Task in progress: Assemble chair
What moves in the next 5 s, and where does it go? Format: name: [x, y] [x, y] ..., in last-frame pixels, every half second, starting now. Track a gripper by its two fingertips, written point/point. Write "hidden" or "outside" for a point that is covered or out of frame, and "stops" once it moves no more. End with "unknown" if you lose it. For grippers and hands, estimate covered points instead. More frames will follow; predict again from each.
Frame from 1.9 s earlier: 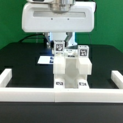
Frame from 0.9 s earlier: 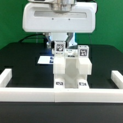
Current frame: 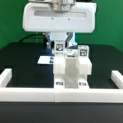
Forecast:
white tagged cube nut: [60, 47] [59, 47] [60, 47] [59, 48] [60, 49] [60, 49] [60, 49] [59, 49] [58, 49] [57, 49] [57, 49]
gripper: [53, 47]/[63, 47] [53, 47]/[63, 47] [54, 46]/[63, 47] [53, 48]/[63, 48] [54, 49]/[64, 49] [54, 49]/[64, 49] [54, 49]/[64, 49] [54, 49]/[64, 50] [55, 48]/[64, 50] [55, 48]/[65, 51] [50, 47]/[68, 50]

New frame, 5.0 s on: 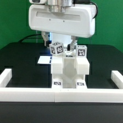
white chair assembly: [69, 68] [69, 68] [69, 68] [69, 68] [69, 68] [69, 68] [68, 68] [67, 68] stops
gripper: [50, 47]/[68, 50] [47, 47]/[68, 49] [46, 48]/[67, 48] [45, 48]/[65, 48] [51, 48]/[60, 48] [51, 48]/[60, 48] [51, 48]/[61, 49] [52, 48]/[61, 49] [54, 48]/[61, 50] [55, 48]/[61, 50] [51, 47]/[66, 51]

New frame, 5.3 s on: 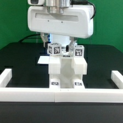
gripper: [48, 48]/[67, 51] [44, 48]/[66, 50] [43, 49]/[65, 49] [42, 49]/[62, 48] [46, 49]/[58, 48] [48, 48]/[57, 49] [48, 48]/[58, 49] [49, 48]/[58, 49] [51, 48]/[58, 50] [53, 48]/[58, 50] [52, 47]/[60, 52]

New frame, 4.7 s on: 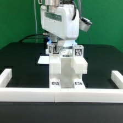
gripper: [54, 48]/[58, 50] [51, 47]/[62, 52] [47, 47]/[65, 51] [44, 48]/[65, 50] [42, 48]/[64, 49] [46, 49]/[59, 49] [48, 48]/[58, 49] [48, 48]/[57, 49] [50, 48]/[57, 50] [53, 48]/[57, 50] [55, 48]/[57, 50]

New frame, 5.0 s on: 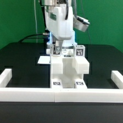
gripper: [55, 48]/[57, 50] [56, 48]/[58, 51] [53, 47]/[63, 52] [49, 48]/[66, 52] [46, 48]/[67, 51] [44, 49]/[66, 50] [50, 49]/[60, 50] [50, 49]/[60, 50] [51, 49]/[60, 50] [53, 49]/[59, 51] [55, 49]/[59, 51]

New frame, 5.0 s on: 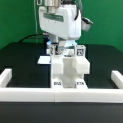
gripper: [55, 49]/[59, 51] [57, 49]/[58, 51] [57, 48]/[59, 51] [52, 48]/[65, 52] [49, 48]/[66, 52] [46, 49]/[68, 51] [45, 49]/[67, 50] [51, 50]/[61, 50] [52, 49]/[61, 51] [53, 49]/[60, 51] [55, 49]/[59, 51]

